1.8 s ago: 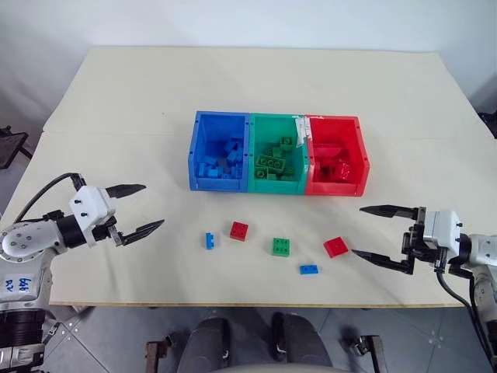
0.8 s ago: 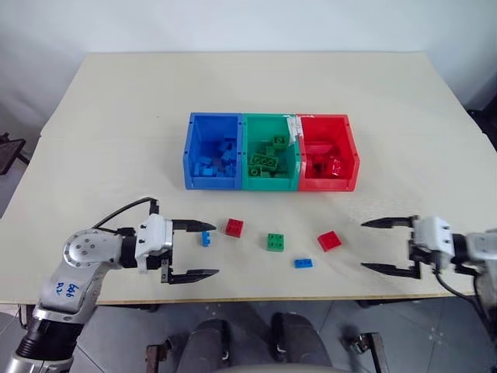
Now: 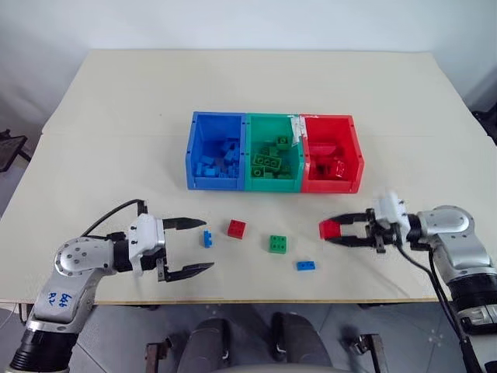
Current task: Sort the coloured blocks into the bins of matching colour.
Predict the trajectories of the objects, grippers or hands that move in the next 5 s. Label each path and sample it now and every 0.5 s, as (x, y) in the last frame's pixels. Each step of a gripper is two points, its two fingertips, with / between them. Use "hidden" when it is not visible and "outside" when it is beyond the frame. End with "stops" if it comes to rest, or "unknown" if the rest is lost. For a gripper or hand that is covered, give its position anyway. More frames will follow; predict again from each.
red square block: (329, 229) (327, 181) (332, 152) (321, 148) (326, 150) (326, 150) (321, 148) hidden hidden (316, 147) (316, 147)
small blue block: (306, 266) (307, 267) (311, 269) (306, 264) (309, 266) (311, 265) (261, 198) (228, 154) (228, 154) (225, 154) (224, 155)
left gripper: (207, 223)/(214, 263) (208, 198)/(221, 236) (200, 187)/(214, 225) (229, 214)/(231, 254) (207, 228)/(211, 269) (194, 227)/(202, 267) (174, 199)/(193, 232) (166, 188)/(190, 219) (173, 197)/(194, 229) (207, 203)/(215, 242) (192, 210)/(201, 246)
right gripper: (326, 221)/(324, 239) (341, 166)/(326, 187) (363, 155)/(346, 188) (398, 217)/(388, 255) (327, 241)/(330, 281) (301, 256)/(306, 278) (260, 193)/(257, 203) (241, 147)/(234, 168) (259, 144)/(248, 183) (360, 214)/(350, 251) (301, 222)/(299, 260)

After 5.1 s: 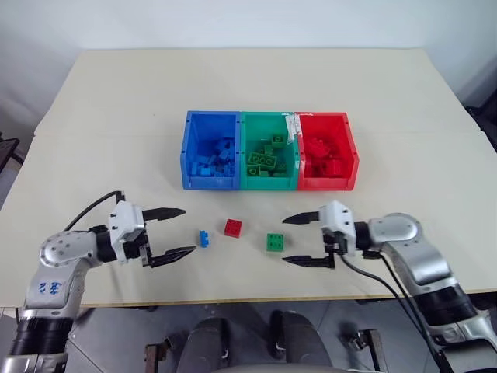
red square block: (317, 147) hidden hidden (313, 145) (315, 147) (320, 147) (326, 147) stops
small blue block: (224, 155) (221, 154) (218, 154) (219, 153) (224, 153) (228, 152) (233, 152) hidden hidden hidden (235, 152)
green square block: (275, 242) (273, 182) (278, 142) (276, 150) (279, 152) (283, 152) (289, 152) (292, 151) hidden (288, 150) (289, 152)
red studded square block: (233, 228) (230, 228) (228, 228) (230, 228) (232, 227) (235, 226) (242, 227) (296, 165) (340, 146) (329, 167) (331, 168)
small blue block: (204, 239) (202, 240) (199, 241) (200, 240) (203, 238) (207, 236) (211, 235) (221, 232) hidden (217, 233) (220, 233)
left gripper: (186, 211)/(196, 247) (193, 193)/(208, 231) (189, 191)/(207, 227) (162, 203)/(180, 235) (160, 207)/(173, 239) (224, 211)/(227, 246) (244, 219)/(243, 238) (298, 157)/(299, 176) (334, 139)/(344, 155) (308, 118)/(319, 153) (186, 180)/(196, 214)
right gripper: (282, 221)/(282, 259) (280, 171)/(272, 195) (288, 140)/(275, 158) (315, 179)/(308, 215) (342, 210)/(338, 252) (345, 225)/(342, 270) (343, 226)/(339, 272) (375, 194)/(350, 228) (426, 188)/(388, 210) (396, 183)/(364, 210) (341, 193)/(326, 230)

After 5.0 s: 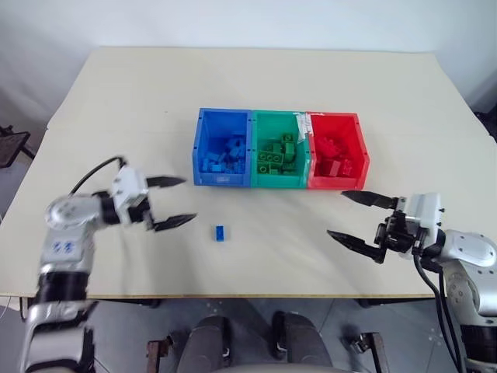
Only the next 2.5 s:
small blue block: (220, 233) (220, 233) (218, 233) (220, 202) (222, 170) (221, 155)
left gripper: (186, 180)/(196, 214) (169, 204)/(182, 236) (225, 221)/(234, 253) (225, 189)/(236, 218) (224, 156)/(237, 182) (203, 152)/(217, 181)
right gripper: (341, 193)/(326, 230) (323, 207)/(318, 249) (316, 221)/(315, 264) (326, 204)/(318, 243) (337, 186)/(321, 222) (349, 187)/(328, 221)

